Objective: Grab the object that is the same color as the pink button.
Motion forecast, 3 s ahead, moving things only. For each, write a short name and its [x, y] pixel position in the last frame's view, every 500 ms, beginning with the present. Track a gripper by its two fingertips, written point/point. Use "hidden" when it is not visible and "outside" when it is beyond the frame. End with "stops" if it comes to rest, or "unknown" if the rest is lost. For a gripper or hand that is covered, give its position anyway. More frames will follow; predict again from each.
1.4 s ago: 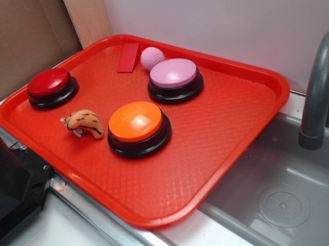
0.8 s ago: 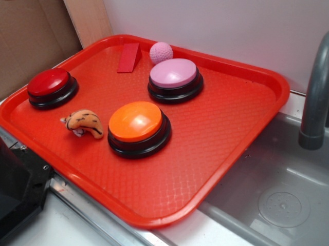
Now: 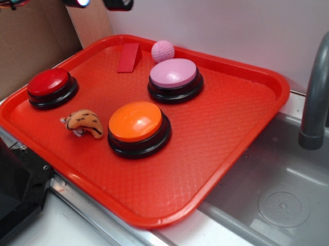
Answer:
pink golf ball: [163, 52] [163, 52] [163, 53] [161, 53] [158, 54] [124, 36] [89, 18]
robot's right gripper: [86, 17]/[119, 19] [131, 38]/[162, 39] [143, 53]/[172, 57] [149, 62]/[176, 66] [154, 65]/[172, 67] [136, 43]/[153, 42] [86, 22]/[106, 19]

